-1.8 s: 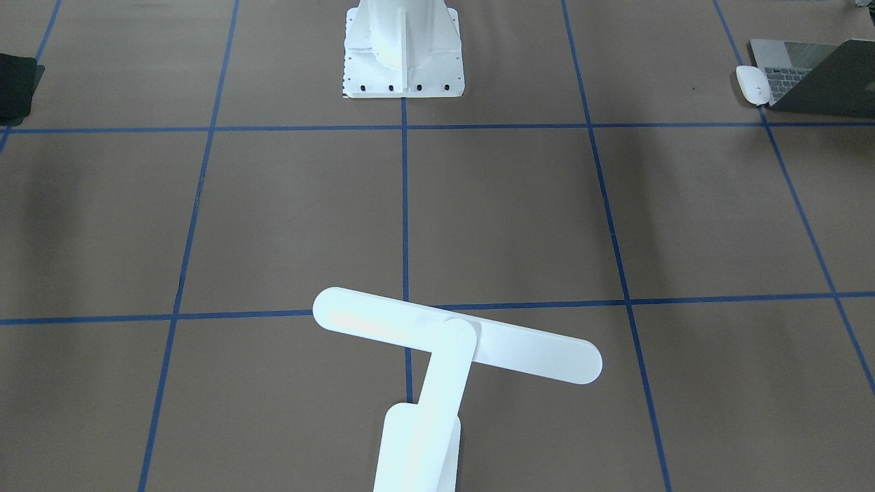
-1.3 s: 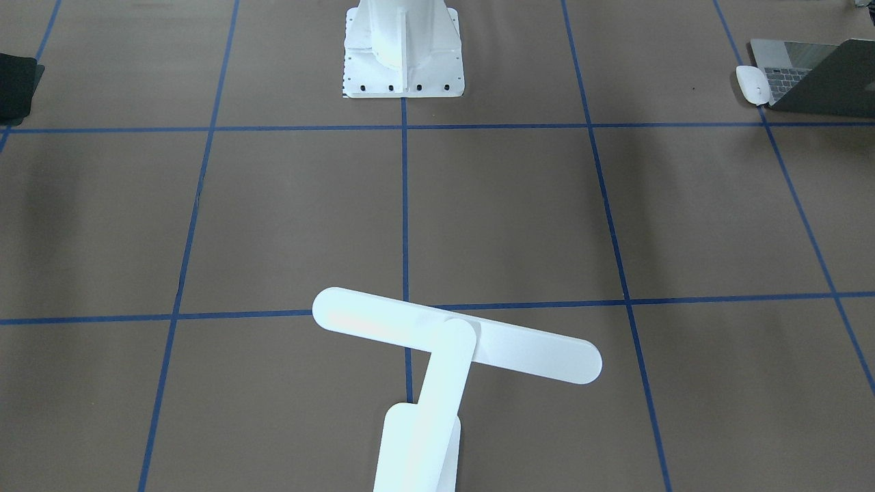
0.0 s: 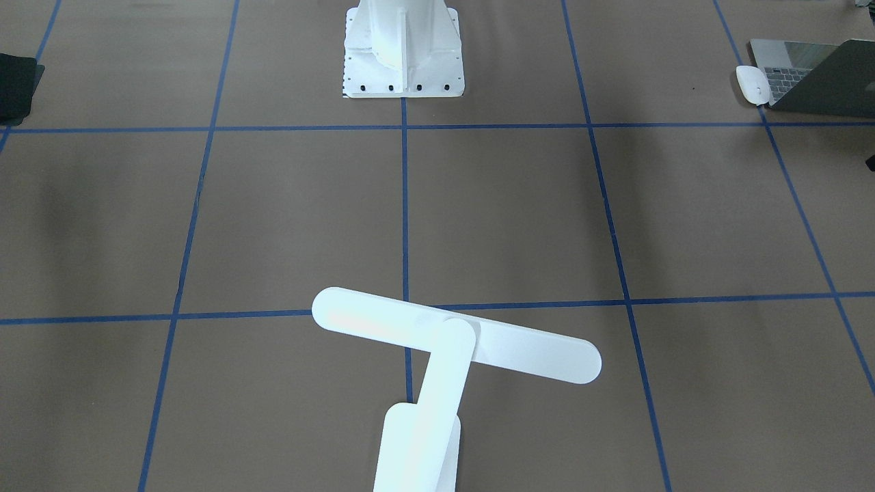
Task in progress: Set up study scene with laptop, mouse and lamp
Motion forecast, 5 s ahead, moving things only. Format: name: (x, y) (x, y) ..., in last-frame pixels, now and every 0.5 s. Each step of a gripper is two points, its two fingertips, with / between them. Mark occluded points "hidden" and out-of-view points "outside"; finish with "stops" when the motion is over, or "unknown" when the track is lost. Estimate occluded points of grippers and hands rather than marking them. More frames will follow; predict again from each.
grey laptop: (824, 78) (824, 78) (824, 78) (824, 78) (824, 78) (824, 78) (824, 78) (825, 77) (826, 77) (834, 79) (836, 98)
robot's left gripper: outside/(874, 165) outside/(874, 116) outside outside outside outside outside outside outside outside outside
robot's right gripper: outside outside outside outside outside outside outside outside outside (4, 223)/outside (11, 226)/outside

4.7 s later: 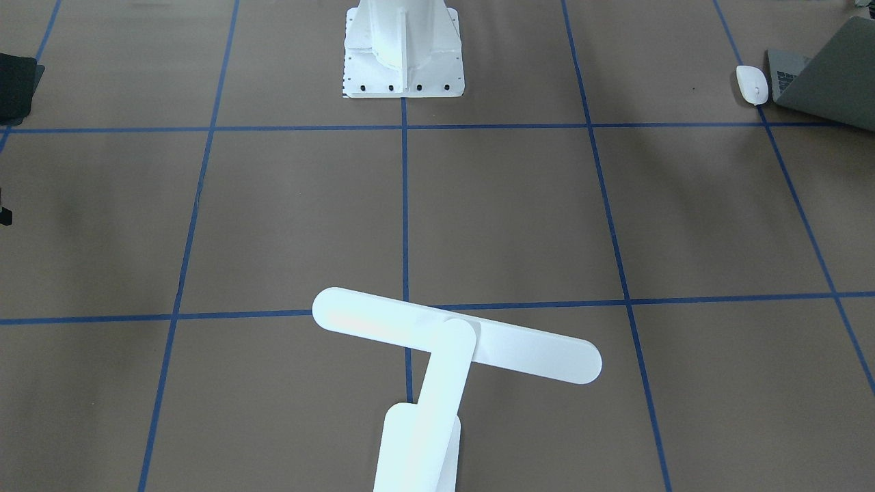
grey laptop: (837, 79) (835, 106) (833, 132) (831, 159) (725, 187) (613, 212) (530, 227) (447, 242) (416, 257) (410, 272) (406, 281)
robot's left gripper: outside outside outside outside (803, 175)/(803, 177) (593, 182)/(594, 185) (481, 207)/(481, 210) (436, 217)/(437, 221) (417, 253)/(418, 256) (414, 281)/(414, 284) (412, 290)/(412, 293)
robot's right gripper: (6, 223)/outside (12, 226)/outside (15, 229)/outside (15, 238)/outside stops

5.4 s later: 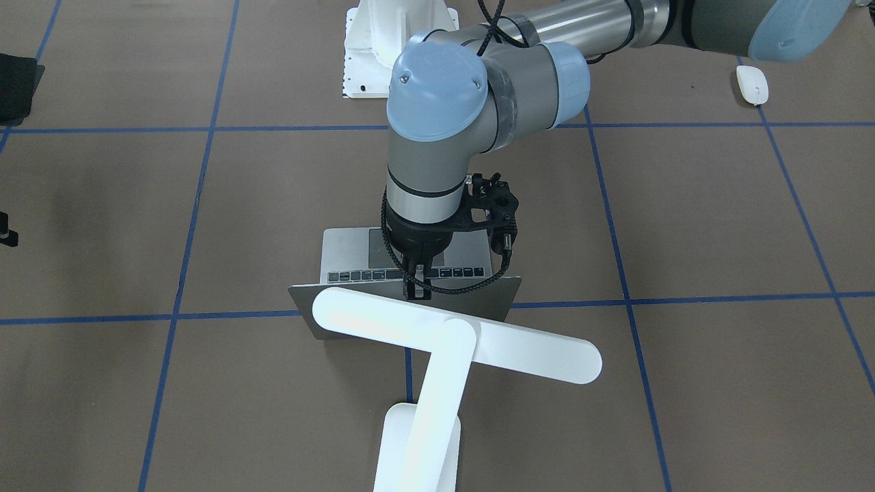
robot's left gripper: (413, 290)/(413, 294) (415, 288)/(416, 295) (446, 218)/(451, 266) (531, 147)/(528, 189) (621, 128)/(592, 156) (652, 127)/(609, 145) (649, 127)/(604, 142) (644, 124)/(599, 138) (642, 116)/(596, 127) stops
robot's right gripper: (10, 243)/outside (10, 243)/outside (10, 243)/outside (11, 244)/outside (12, 243)/outside outside outside outside outside outside outside

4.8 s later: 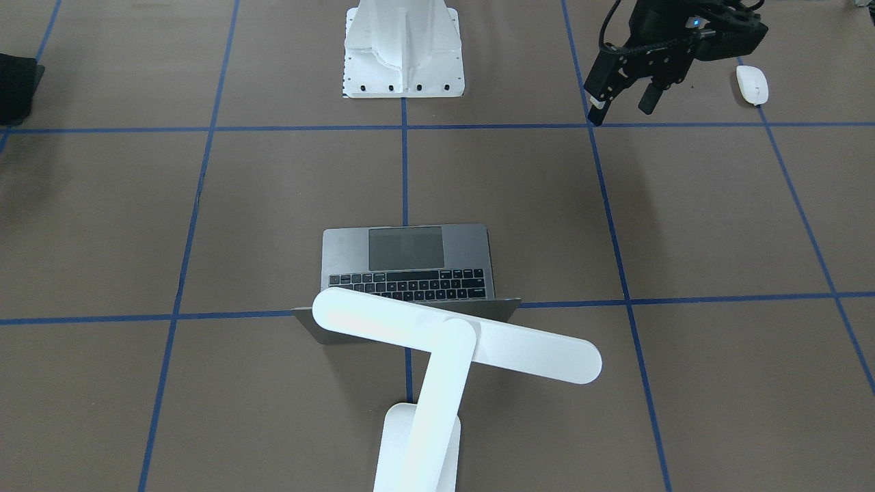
black mouse pad: (15, 87) (15, 87) (15, 87) (15, 87) (15, 87) (18, 86) (21, 85) (26, 83) (33, 86) (43, 97) (35, 122)
robot's right gripper: outside outside (2, 87)/outside (0, 86)/outside (1, 85)/outside (12, 84)/(6, 110) (19, 87)/(16, 107) (20, 97)/(20, 97) (32, 97)/(32, 97) (41, 96)/(41, 96) (8, 127)/(7, 128)

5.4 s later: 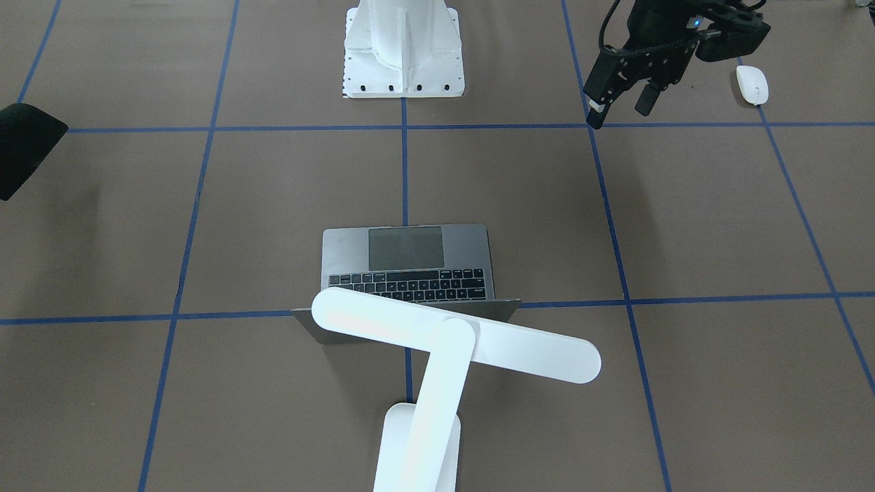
black mouse pad: (23, 145) (62, 174) (101, 203) (140, 232) (181, 239) (212, 246) (238, 253) (240, 261) stops
robot's left gripper: (640, 114)/(595, 126) (641, 115)/(596, 126) (641, 112)/(596, 123) (642, 111)/(597, 122) (644, 111)/(599, 122) (646, 107)/(600, 117) (651, 100)/(606, 109) (653, 97)/(607, 106) (653, 99)/(608, 108) (655, 106)/(609, 116) (676, 124)/(624, 133)
robot's right gripper: (3, 144)/(3, 145) (21, 191)/(21, 192) (75, 239)/(75, 239) (123, 251)/(122, 251) (165, 260)/(165, 260) (201, 267)/(201, 267) (236, 265)/(227, 271) (254, 268)/(231, 284) (209, 290)/(187, 306) (114, 290)/(86, 302) (3, 285)/outside

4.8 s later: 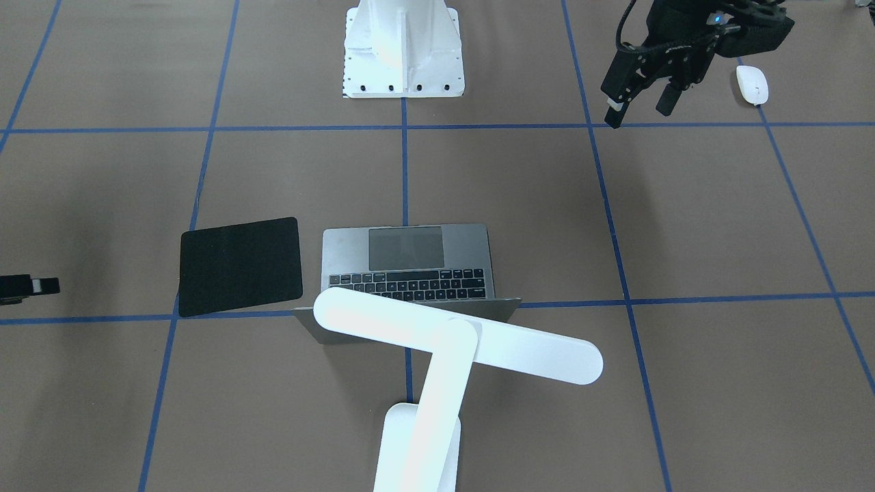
robot's left gripper: (662, 115)/(614, 125) (705, 133)/(648, 140) (752, 135)/(697, 134) (800, 117)/(754, 114) (825, 95)/(786, 95) (817, 89)/(780, 90) (793, 90)/(757, 90) (785, 91)/(749, 91) (774, 97)/(738, 96) (772, 92)/(736, 90) (774, 88)/(738, 86)
robot's right gripper: (53, 287)/(19, 297) outside outside outside outside outside outside outside outside outside outside

